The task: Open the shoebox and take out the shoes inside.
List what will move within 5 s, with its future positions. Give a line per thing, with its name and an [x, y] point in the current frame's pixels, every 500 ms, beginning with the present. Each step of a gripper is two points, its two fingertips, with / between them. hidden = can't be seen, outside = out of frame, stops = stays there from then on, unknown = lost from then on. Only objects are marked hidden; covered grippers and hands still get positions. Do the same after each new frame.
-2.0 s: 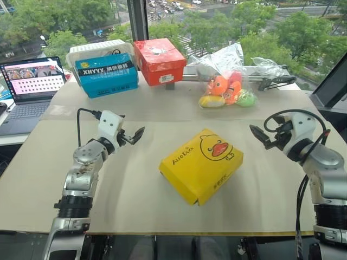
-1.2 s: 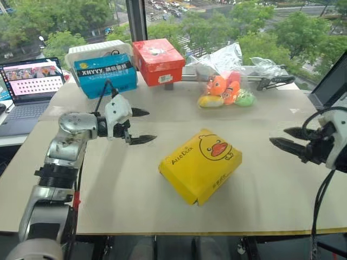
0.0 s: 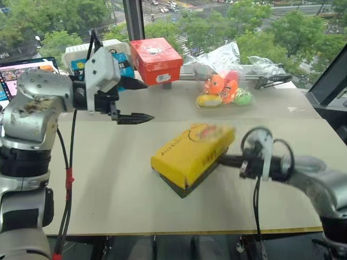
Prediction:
yellow duck shoebox: [192, 159] [181, 144] [175, 148] [174, 148] [173, 149] [171, 149] [170, 149] [170, 149] [169, 150] [157, 147] [165, 152]
green shoe with white sole: hidden [182, 151] [182, 151] [181, 150] [180, 150] [178, 150] [177, 150] [177, 150] [175, 150] [165, 139] [174, 77]
green shoe with white sole: hidden [194, 165] [194, 165] [193, 164] [192, 163] [190, 163] [189, 163] [189, 163] [188, 165] [172, 170] [176, 172]
left gripper: [148, 86]/[155, 118] [139, 84]/[148, 116] [127, 88]/[138, 120] [125, 115]/[133, 141] [122, 125]/[130, 149] [120, 125]/[130, 149] [118, 125]/[130, 149] [119, 123]/[130, 147] [120, 122]/[132, 147] [124, 121]/[135, 146] [128, 123]/[138, 148]
right gripper: [218, 158]/[216, 160] [178, 117]/[176, 119] [172, 113]/[170, 115] [174, 127]/[179, 145] [171, 134]/[179, 153] [168, 136]/[177, 156] [166, 138]/[175, 158] [165, 143]/[172, 159] [166, 142]/[173, 154] [162, 125]/[163, 134] [178, 58]/[176, 63]

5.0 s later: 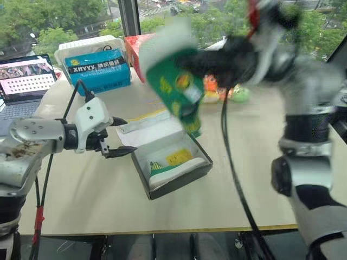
green shoe with white sole: [174, 77] [228, 122] [231, 145] [237, 146] stops
left gripper: [128, 123]/[138, 148] [136, 124]/[144, 149] [134, 122]/[142, 147] [132, 121]/[140, 146] [136, 120]/[143, 145] [134, 120]/[143, 146] [132, 121]/[140, 146] stops
right gripper: [178, 58]/[176, 63] [229, 109]/[227, 112] [239, 123]/[237, 125] [259, 87]/[256, 94] [190, 133]/[193, 158] [197, 134]/[201, 156] [200, 135]/[203, 157] [190, 145]/[199, 167] [182, 149]/[191, 171] [178, 142]/[187, 166] [181, 143]/[187, 164]

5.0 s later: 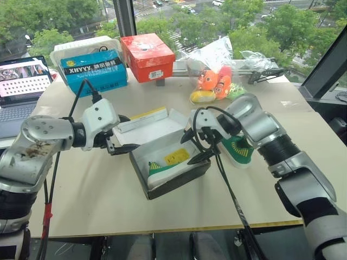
green shoe with white sole: [175, 172] [175, 172] [175, 172] [175, 172] [174, 172] [170, 173] [165, 173] [165, 173] [165, 173] [163, 171] [156, 161]
right gripper: [181, 143]/[187, 164] [179, 145]/[186, 166] [178, 147]/[184, 168] [177, 149]/[183, 170] [179, 157]/[181, 166] [176, 154]/[177, 158] [169, 139]/[170, 141] [172, 153]/[176, 170] [166, 156]/[170, 179] [169, 162]/[171, 180] [165, 153]/[165, 167]

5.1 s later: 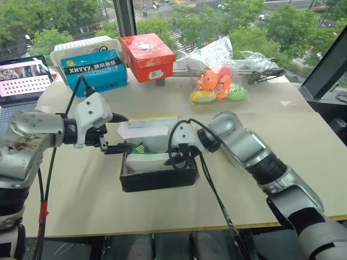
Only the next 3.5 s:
yellow duck shoebox: [157, 154] [155, 151] [153, 148] [151, 145] stops
green shoe with white sole: [237, 146] [237, 146] [237, 146] [237, 146] [247, 142] [256, 138] [264, 135] [267, 134]
green shoe with white sole: [155, 159] [157, 136] [159, 111] [182, 77] [194, 104] [207, 130] [217, 151] [218, 151]
left gripper: [128, 120]/[138, 146] [125, 122]/[134, 147] [122, 122]/[132, 148] [121, 122]/[131, 148] [125, 123]/[134, 148] [129, 123]/[137, 148] [127, 118]/[137, 141] [97, 89]/[121, 103]
right gripper: [165, 151]/[164, 165] [167, 130]/[166, 142] [170, 107]/[168, 118] [194, 72]/[188, 84] [210, 92]/[203, 105] [225, 112]/[218, 126] [242, 125]/[232, 139] [262, 111]/[241, 121]

